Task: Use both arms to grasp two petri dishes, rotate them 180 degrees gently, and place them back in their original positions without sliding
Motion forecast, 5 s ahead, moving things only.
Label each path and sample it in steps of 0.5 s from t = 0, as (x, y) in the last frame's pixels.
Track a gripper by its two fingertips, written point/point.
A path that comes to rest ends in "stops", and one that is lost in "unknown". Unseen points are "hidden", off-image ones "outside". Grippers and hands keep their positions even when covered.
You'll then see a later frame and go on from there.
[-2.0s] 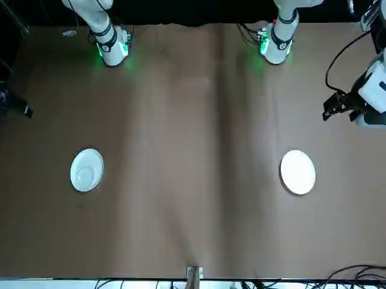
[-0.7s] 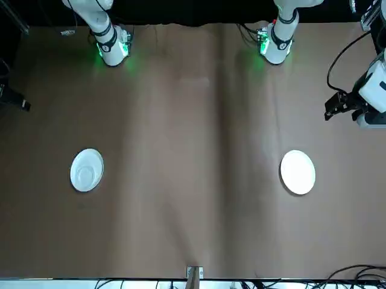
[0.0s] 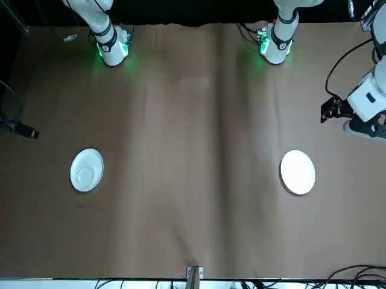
left gripper: (39, 133)/(37, 138) (50, 167)/(44, 175) (57, 163)/(56, 185) (69, 164)/(68, 189) (76, 166)/(73, 190) (81, 166)/(77, 189) (84, 166)/(80, 189) (85, 166)/(82, 189) (86, 167)/(83, 190) (86, 169)/(83, 191) (87, 171)/(84, 191)
right gripper: (322, 123)/(346, 125) (314, 136)/(330, 140) (305, 148)/(319, 159) (297, 158)/(307, 179) (297, 164)/(304, 186) (298, 165)/(303, 187) (295, 164)/(301, 187) (294, 162)/(299, 186) (294, 161)/(300, 185) (294, 161)/(299, 185) (298, 164)/(302, 184)

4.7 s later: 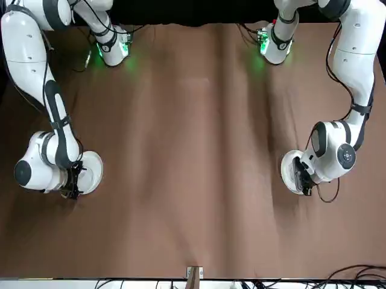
left gripper: (86, 169)/(83, 192) (88, 173)/(85, 189) (88, 177)/(87, 186) (87, 179)/(87, 184) (87, 179)/(86, 182) (84, 173)/(83, 178) (82, 167)/(80, 174) (78, 162)/(77, 171) (73, 160)/(73, 168) stops
right gripper: (294, 161)/(299, 185) (302, 167)/(305, 184) (310, 172)/(310, 183) (310, 173)/(312, 182) (309, 175)/(310, 182) (304, 172)/(309, 180) (299, 170)/(307, 179) (296, 167)/(306, 177) (296, 164)/(306, 173) (296, 163)/(307, 171) (297, 168)/(307, 173)

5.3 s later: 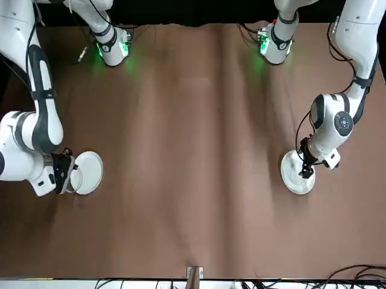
left gripper: (74, 160)/(77, 167) (78, 161)/(79, 169) (80, 162)/(81, 170) (83, 162)/(83, 170) (84, 163)/(84, 170) (79, 161)/(79, 175) (72, 160)/(73, 176) (67, 161)/(68, 172) (62, 161)/(63, 167) (52, 152)/(51, 158) (41, 137)/(39, 143)
right gripper: (300, 174)/(308, 178) (299, 172)/(304, 177) (303, 172)/(306, 178) (307, 172)/(309, 180) (311, 166)/(313, 176) (317, 155)/(319, 157) (325, 139)/(334, 134) (333, 117)/(352, 114) (341, 95)/(370, 94) (336, 99)/(365, 97) (338, 107)/(368, 104)

